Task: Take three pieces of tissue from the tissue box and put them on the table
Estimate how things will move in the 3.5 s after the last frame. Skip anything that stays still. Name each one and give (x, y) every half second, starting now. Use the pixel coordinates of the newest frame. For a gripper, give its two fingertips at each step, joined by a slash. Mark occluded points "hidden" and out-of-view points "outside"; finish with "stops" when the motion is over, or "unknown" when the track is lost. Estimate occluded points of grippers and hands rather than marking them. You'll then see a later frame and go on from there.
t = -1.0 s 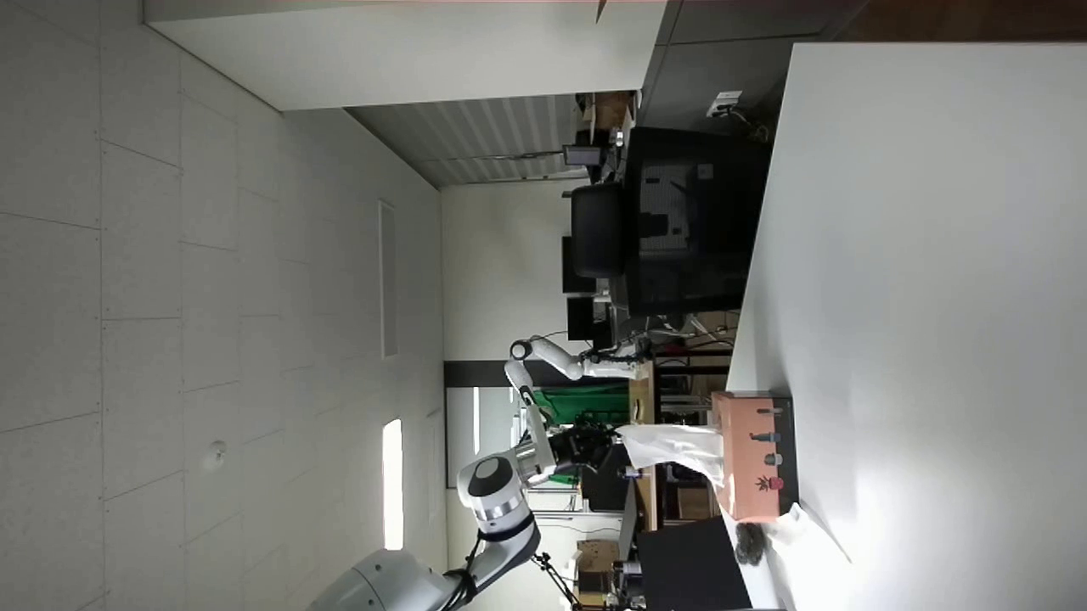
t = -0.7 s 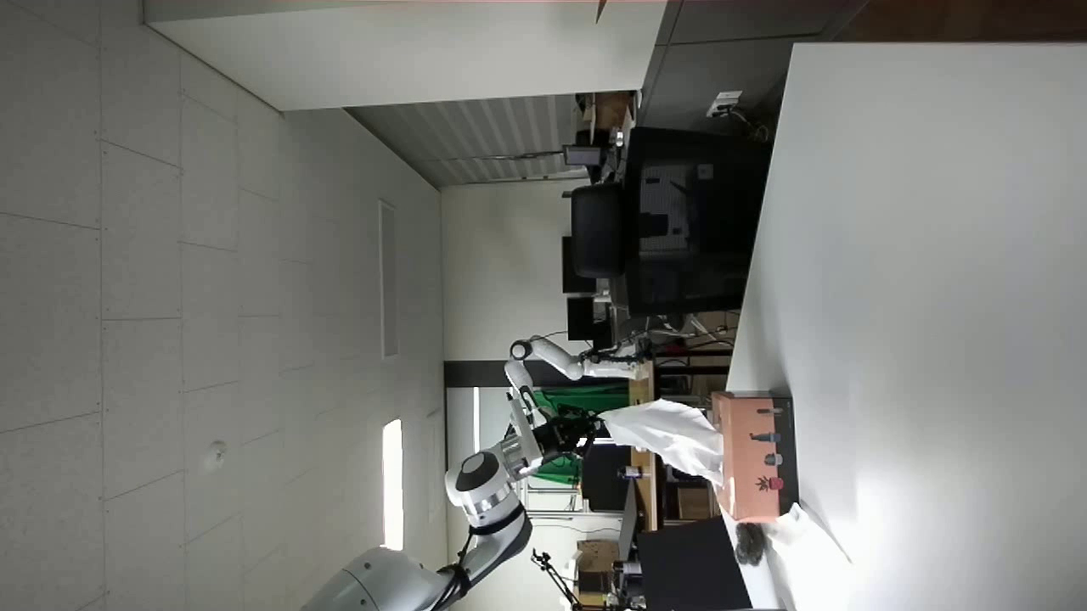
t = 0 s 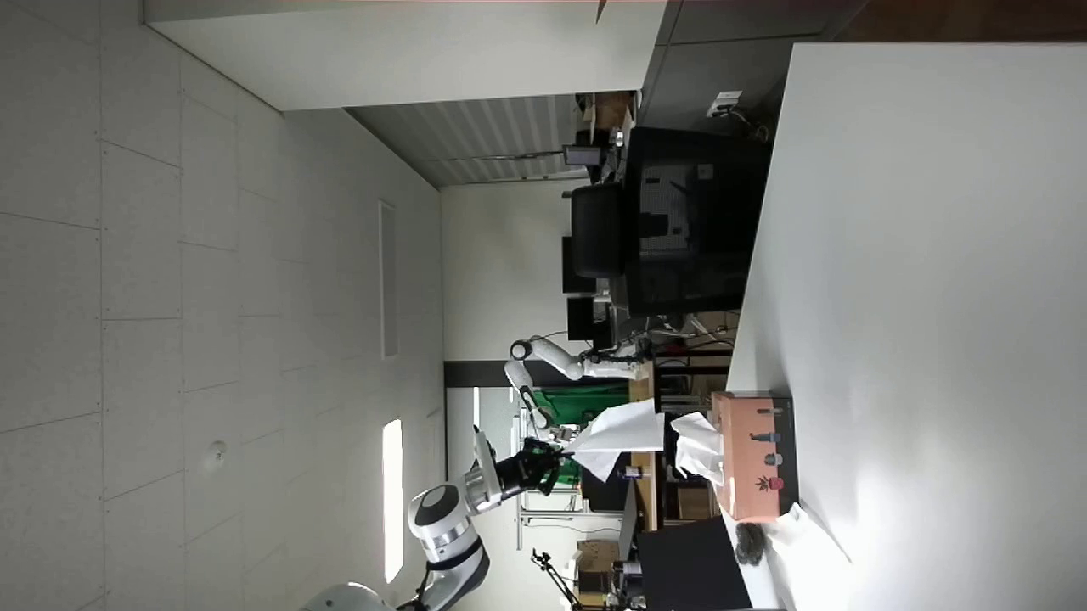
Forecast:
white tissue: (620, 436) (639, 520) (701, 557) (735, 568) (754, 575) (783, 580) (802, 580) (808, 577)
gripper: (572, 449)/(572, 450) (585, 524)/(585, 524) (641, 550)/(641, 550) (678, 574)/(677, 574) (690, 587)/(689, 587) (722, 592)/(721, 593) (751, 600)/(749, 602) (758, 553)/(756, 576)

